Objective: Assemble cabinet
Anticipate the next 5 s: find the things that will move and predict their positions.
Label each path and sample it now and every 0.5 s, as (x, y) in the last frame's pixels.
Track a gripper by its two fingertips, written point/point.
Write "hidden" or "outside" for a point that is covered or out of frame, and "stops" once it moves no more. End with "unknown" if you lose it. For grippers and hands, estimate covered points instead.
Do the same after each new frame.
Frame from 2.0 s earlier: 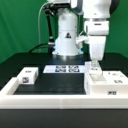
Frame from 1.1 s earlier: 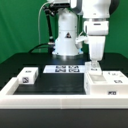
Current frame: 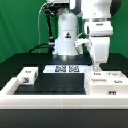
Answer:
white cabinet door with handle: (95, 72) (95, 73) (96, 75) (98, 77) stops
gripper: (96, 70)/(95, 69) (95, 71)/(95, 70) (96, 74)/(96, 73) (98, 76)/(98, 75) (98, 76)/(98, 75) (100, 79)/(96, 73) (101, 80)/(95, 72) (98, 68)/(94, 63) (94, 64)/(95, 58) (92, 63)/(103, 59) (90, 63)/(107, 60)

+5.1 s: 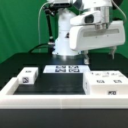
gripper: (90, 63)/(108, 60) (94, 64)/(117, 62) (92, 65)/(115, 64) (90, 69)/(113, 68) (89, 71)/(111, 70) (89, 76)/(112, 75) (86, 80)/(108, 78) (88, 81)/(110, 80) (88, 82)/(109, 81) (88, 82)/(110, 81) (90, 82)/(112, 81)

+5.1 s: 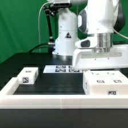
white cabinet door with handle: (97, 78) (97, 78) (96, 77) (96, 77) (96, 74) (97, 72) (97, 70) (98, 69) (98, 68) (98, 68) (98, 69)
white cabinet door with handle: (114, 78) (113, 77) (111, 77) (111, 76) (112, 74) (112, 71) (112, 70) (113, 68) (114, 67) (115, 68) (115, 69)
white cabinet body: (106, 83) (105, 83) (104, 83) (104, 82) (104, 80) (104, 77) (104, 75) (105, 74) (105, 72) (105, 70) (106, 70)
gripper: (90, 82)/(112, 81) (85, 82)/(107, 81) (93, 82)/(99, 82) (93, 82)/(98, 82) (92, 76)/(98, 76) (92, 70)/(98, 70) (92, 66)/(98, 66) (94, 60)/(100, 60) (94, 57)/(101, 57) (97, 51)/(103, 51) (99, 49)/(104, 49)

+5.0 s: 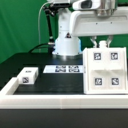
white cabinet door with handle: (98, 69) (100, 78) stops
white cabinet door with handle: (115, 69) (119, 78) stops
white cabinet body: (106, 70) (107, 75) stops
gripper: (99, 49)/(104, 49) (100, 48)/(105, 48) (92, 49)/(113, 47) (89, 49)/(113, 48) (60, 57)/(82, 56) (39, 61)/(62, 60) (40, 61)/(62, 61) (24, 65)/(46, 64) (14, 70)/(36, 69) (16, 73)/(37, 72) (20, 75)/(38, 74)

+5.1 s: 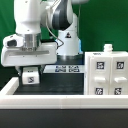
white rectangular cabinet top: (31, 76) (33, 74) (45, 61) (60, 53) (75, 46) (91, 38) (99, 35) (107, 32) (110, 35) (111, 40) (110, 44)
gripper: (22, 76)/(37, 75) (22, 76)/(37, 75) (35, 62)/(50, 61) (61, 42)/(77, 42) (80, 37)/(98, 37) (80, 37)/(98, 37) (93, 31)/(112, 31) (98, 32)/(117, 32) (99, 35)/(117, 35) (100, 39)/(119, 39) (98, 45)/(116, 45)

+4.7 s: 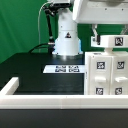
white cabinet door with handle: (100, 78) (100, 79) (100, 79) (100, 79) (100, 79) (100, 79) (102, 79) (103, 79) (103, 79) (104, 79) (104, 79)
white cabinet door with handle: (120, 78) (119, 78) (120, 79) (120, 79) (120, 79) (120, 79) (122, 79) (123, 79) stops
white cabinet body: (108, 75) (107, 76) (107, 76) (107, 76) (107, 76) (107, 76) (109, 76) (110, 76) (111, 76) stops
white rectangular cabinet top: (111, 41) (110, 45) (110, 46) (110, 46) (110, 46) (110, 46) stops
gripper: (99, 41)/(118, 41) (98, 45)/(117, 45) (95, 45)/(120, 45) (94, 45)/(121, 45) (91, 43)/(119, 44) (100, 43)/(120, 43) (100, 43)/(120, 43) (100, 44)/(122, 43) (99, 45)/(117, 43) (102, 45)/(115, 43) (104, 45)/(111, 43)

